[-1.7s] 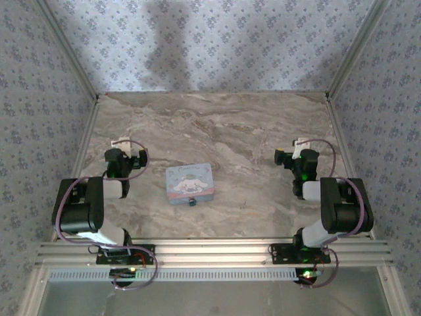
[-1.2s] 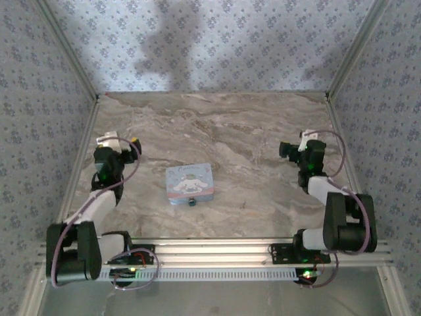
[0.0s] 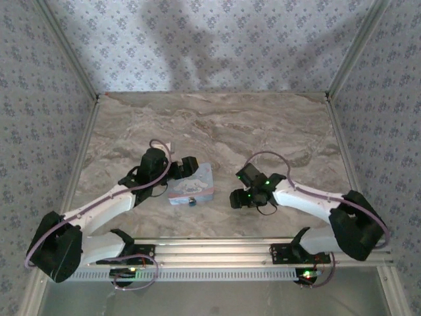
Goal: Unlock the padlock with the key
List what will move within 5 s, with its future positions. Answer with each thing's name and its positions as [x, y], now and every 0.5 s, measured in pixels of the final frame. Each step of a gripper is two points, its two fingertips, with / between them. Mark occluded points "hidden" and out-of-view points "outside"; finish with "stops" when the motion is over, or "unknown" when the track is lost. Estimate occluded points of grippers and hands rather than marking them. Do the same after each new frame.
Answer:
robot's left gripper: [179, 166]/[196, 161] [178, 164]/[196, 159] [178, 163]/[196, 159] [178, 162]/[195, 157] [178, 161]/[196, 155] [197, 157]/[207, 147] [213, 161]/[216, 145] [222, 163]/[222, 143] [222, 159]/[221, 145] [222, 156]/[221, 148] [222, 155]/[221, 150]
robot's right gripper: [235, 202]/[250, 201] [238, 206]/[248, 205] [242, 207]/[248, 206] [244, 206]/[245, 206] [249, 204]/[249, 204] [247, 184]/[248, 184] [232, 156]/[233, 156] [221, 152]/[221, 152] stops

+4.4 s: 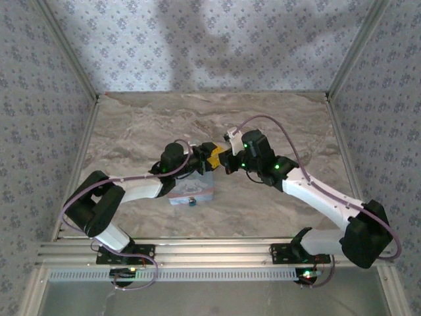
small silver key: hidden hidden hidden hidden [216, 142] [218, 141] [219, 140] [219, 140] [218, 141] [220, 143] [229, 149]
robot's left gripper: [222, 156]/[221, 148] [222, 155]/[221, 150] [221, 154]/[221, 152] [218, 153]/[218, 153] [216, 131]/[216, 131] [220, 132]/[220, 132] [221, 131]/[221, 131] [221, 131]/[221, 131] [220, 132]/[220, 132] [218, 136]/[221, 135] [193, 154]/[207, 154]
robot's right gripper: [218, 155]/[219, 155] [220, 155]/[220, 155] [221, 155]/[221, 155] [227, 156]/[230, 155] [228, 152]/[235, 150] [222, 147]/[227, 146] [218, 143]/[221, 143] [216, 142]/[218, 141] [217, 142]/[217, 142] [222, 145]/[222, 145] [234, 154]/[234, 154]

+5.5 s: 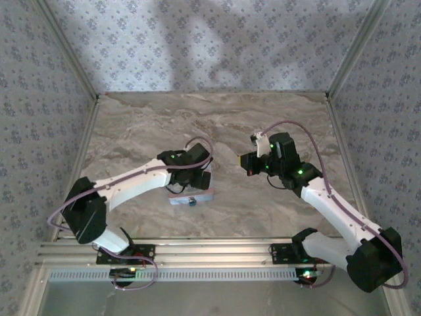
blue cartoon tin box: [189, 184] [194, 180] [199, 174] [209, 160] stops
small teal padlock: [192, 202] [195, 198] [199, 192] [203, 176] [204, 175] hidden hidden hidden hidden hidden hidden
small silver key: [237, 155] [237, 155] [237, 156] [237, 157] [231, 158] [224, 156] [217, 154] [210, 152] stops
robot's left gripper: [182, 178]/[203, 181] [176, 175]/[198, 178] [189, 164]/[208, 169] [200, 146]/[217, 153] [189, 146]/[208, 154] [180, 172]/[199, 177] [194, 175]/[207, 177] [199, 174]/[209, 177] [204, 176]/[213, 179] [205, 176]/[213, 178] [205, 176]/[210, 177]
robot's right gripper: [239, 159]/[240, 159] [239, 159]/[240, 159] [240, 159]/[240, 159] [242, 162]/[242, 162] [230, 160]/[231, 160] [214, 152]/[215, 152] stops

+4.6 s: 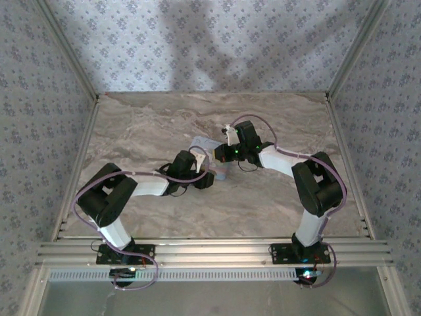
small silver key: [210, 152] [211, 153] [215, 165] [219, 176] [221, 184] [219, 182] [217, 180] [216, 179] [216, 178] stops
robot's right gripper: [214, 155]/[214, 154] [213, 154]/[214, 154] [218, 148]/[218, 148] [224, 176]/[225, 175] [224, 188]/[224, 188] [221, 186]/[221, 186] [220, 184]/[220, 184] [219, 182]/[219, 182] [218, 181]/[218, 181] stops

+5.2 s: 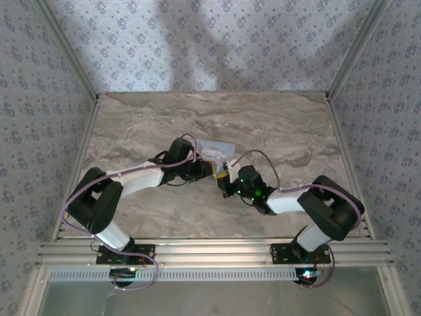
blue cartoon tin box: [212, 159] [210, 155] [208, 155] [208, 155] [206, 156] [205, 156] [206, 154] stops
robot's left gripper: [210, 174]/[213, 173] [211, 170]/[214, 168] [211, 170]/[214, 169] [211, 174]/[216, 172] [202, 176]/[213, 171] [201, 177]/[208, 170] [204, 178]/[210, 172] [206, 175]/[209, 173] stops
robot's right gripper: [217, 177]/[217, 177] [216, 172]/[216, 171] [216, 173]/[216, 172] [216, 177]/[216, 177] [215, 180]/[216, 180] [211, 180]/[211, 180] [208, 178]/[208, 178] [209, 177]/[209, 177] [209, 176]/[211, 176] [215, 172]/[220, 172] [215, 177]/[227, 165]

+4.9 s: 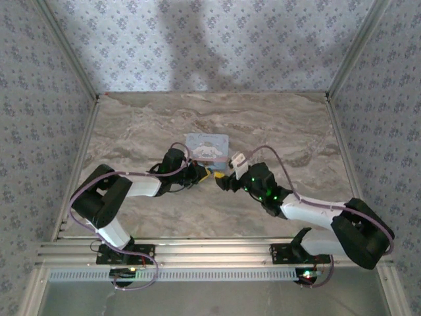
robot's left gripper: [208, 174]/[208, 174] [208, 174]/[208, 174] [208, 174]/[208, 174] [208, 174]/[208, 174] [208, 174]/[208, 174] [208, 173]/[208, 173] [208, 172]/[208, 172] [207, 174]/[209, 172] [197, 173]/[204, 166] [181, 163]/[191, 154] [181, 151]/[192, 144]
robot's right gripper: [216, 173]/[228, 162] [214, 188]/[222, 175] [212, 182]/[217, 175] [211, 178]/[214, 174] [212, 177]/[214, 175] [212, 175]/[213, 175] [212, 174]/[213, 174] [212, 175]/[213, 175] [214, 175]/[214, 175] stops

